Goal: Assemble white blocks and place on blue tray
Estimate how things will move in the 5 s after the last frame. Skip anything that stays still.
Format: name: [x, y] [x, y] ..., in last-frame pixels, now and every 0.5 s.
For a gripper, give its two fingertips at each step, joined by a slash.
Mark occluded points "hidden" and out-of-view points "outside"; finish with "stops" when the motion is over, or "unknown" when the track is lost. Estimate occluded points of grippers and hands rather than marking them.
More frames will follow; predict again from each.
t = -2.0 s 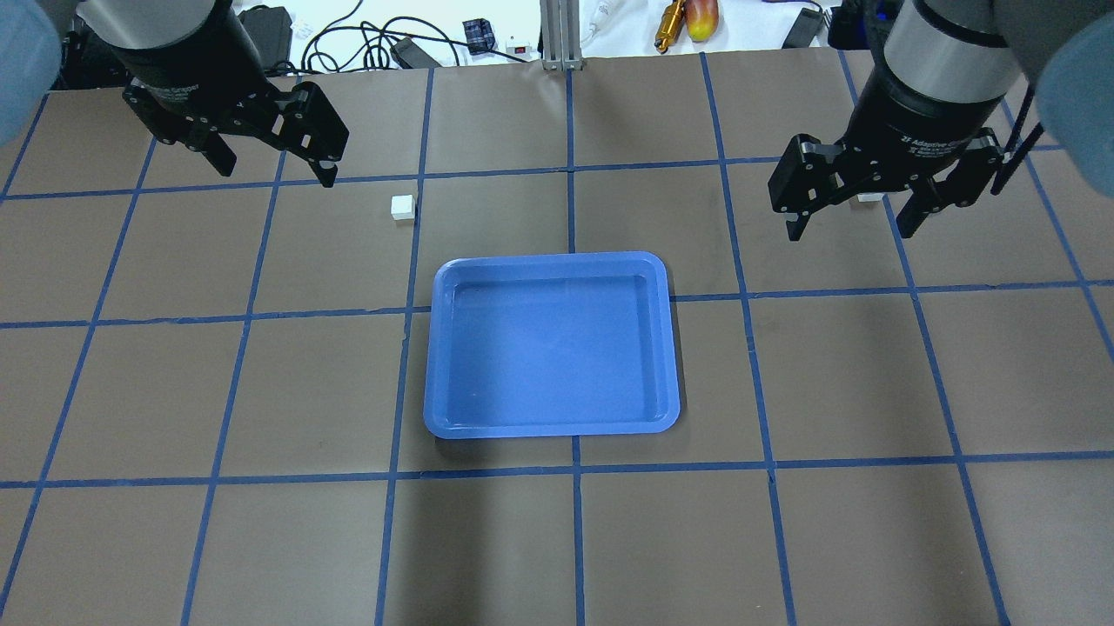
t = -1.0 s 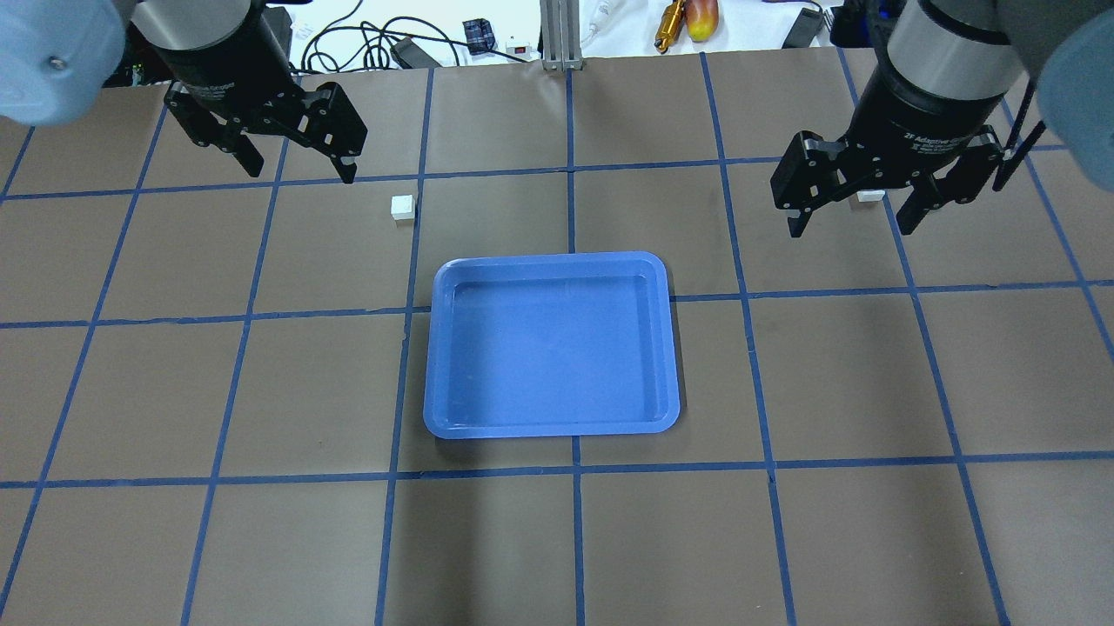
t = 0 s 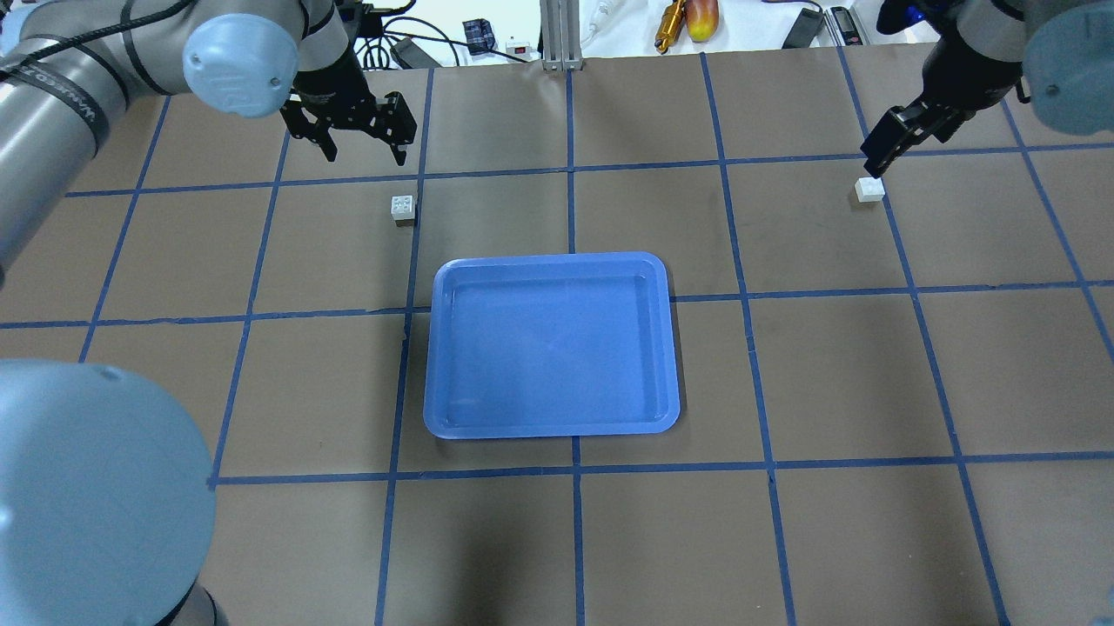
small white block: [402, 207] [402, 207] [402, 207] [402, 207] [402, 207] [402, 201] [470, 252] [531, 301] [530, 318] [526, 333] [524, 340]
robot's left gripper: [345, 163]/[406, 166] [367, 183]/[422, 186] [376, 199]/[428, 203] [379, 205]/[425, 207] [390, 208]/[415, 209] [395, 203]/[416, 203] [472, 245]/[496, 244] [520, 308]/[544, 307] [518, 327]/[541, 326] [518, 338]/[541, 337] [511, 344]/[554, 341]
robot's right gripper: [874, 166]/[929, 131] [877, 184]/[904, 143] [890, 199]/[901, 153] [903, 196]/[909, 150] [901, 188]/[906, 141] [895, 197]/[894, 149] [894, 214]/[888, 168] [895, 215]/[885, 169] [885, 215]/[875, 170] [880, 211]/[872, 178] [880, 203]/[876, 185]

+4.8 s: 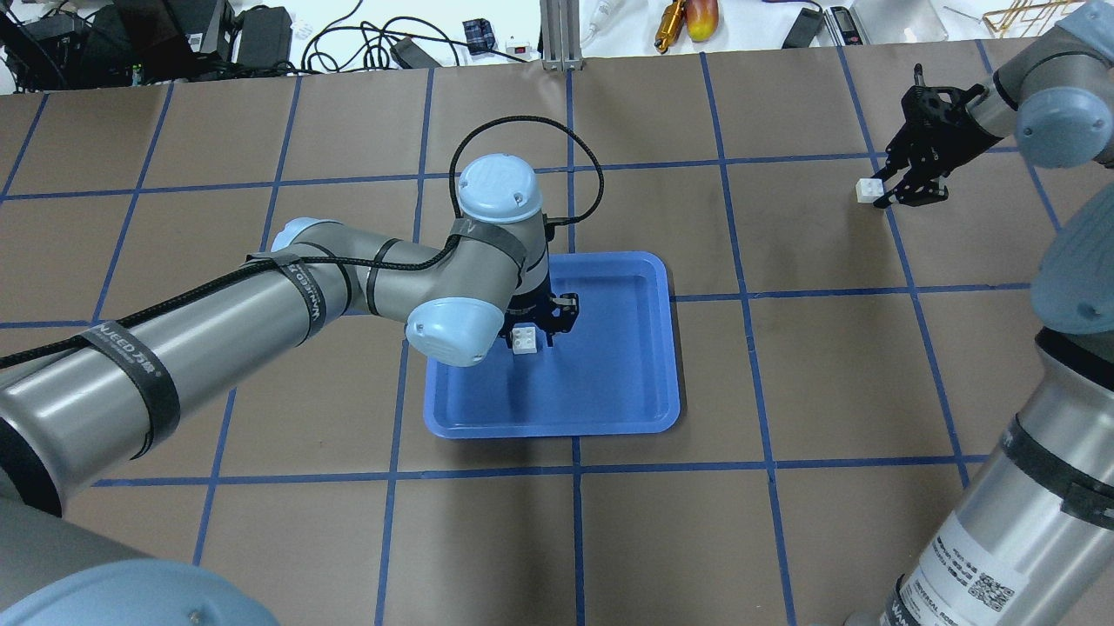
small white block: [869, 190] [870, 182] [818, 179] [746, 188] [672, 220] [631, 268] [601, 298] [583, 312] [569, 322] [563, 325] [558, 331]
robot's left gripper: [515, 343]/[545, 341] [511, 340]/[559, 337] [487, 317]/[537, 312] [483, 326]/[499, 325] [488, 340]/[489, 340] [495, 347]/[495, 347] [497, 346]/[497, 346] [503, 348]/[503, 348] stops
robot's right gripper: [878, 206]/[873, 184] [880, 197]/[876, 179] [838, 189]/[833, 171] [747, 199]/[743, 181] [678, 235]/[675, 215] [636, 285]/[636, 263] [607, 314]/[608, 292] [587, 332]/[590, 310] [574, 338]/[577, 317] [571, 339]/[573, 318] [565, 346]/[568, 325]

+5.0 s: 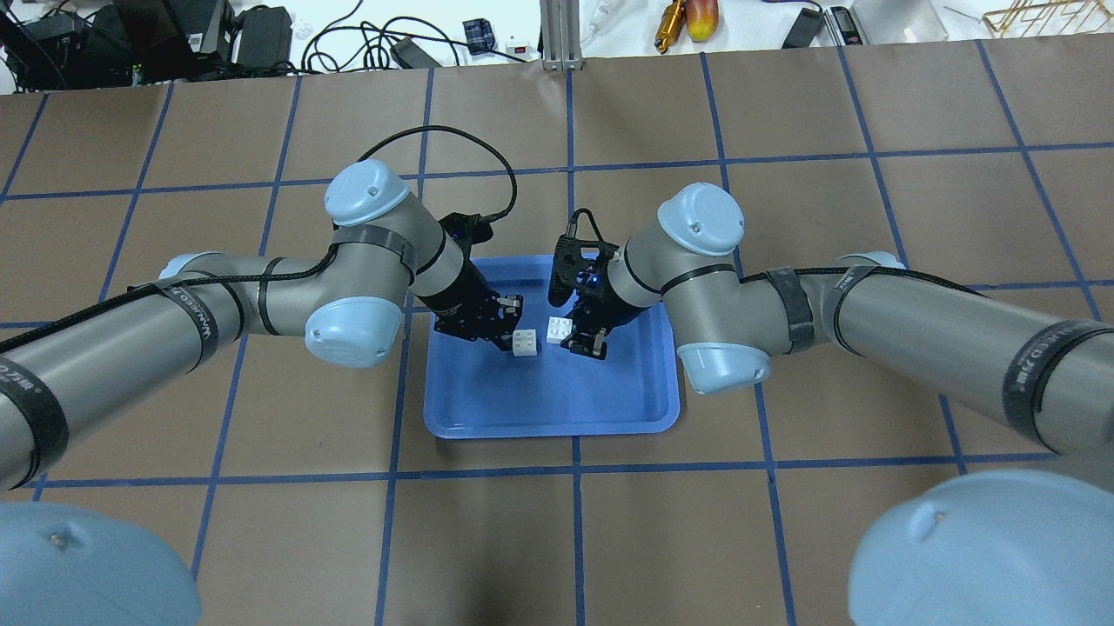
robot's left gripper: [508, 346]/[508, 346] [509, 346]/[509, 346] [510, 347]/[511, 347] [510, 346]/[511, 346] [511, 346]/[511, 346] [515, 349]/[515, 349] [519, 349]/[520, 349] [497, 333]/[497, 333] [422, 291]/[422, 291] [319, 243]/[319, 243] [271, 221]/[305, 225]
robot's right gripper: [566, 345]/[569, 324] [561, 353]/[564, 332] [557, 360]/[560, 338] [556, 365]/[562, 332] [558, 361]/[570, 309] [596, 326]/[633, 281] [651, 264]/[712, 243] [720, 228]/[798, 222] [799, 218]/[893, 214] [808, 214]/[905, 214] [801, 213]/[900, 221]

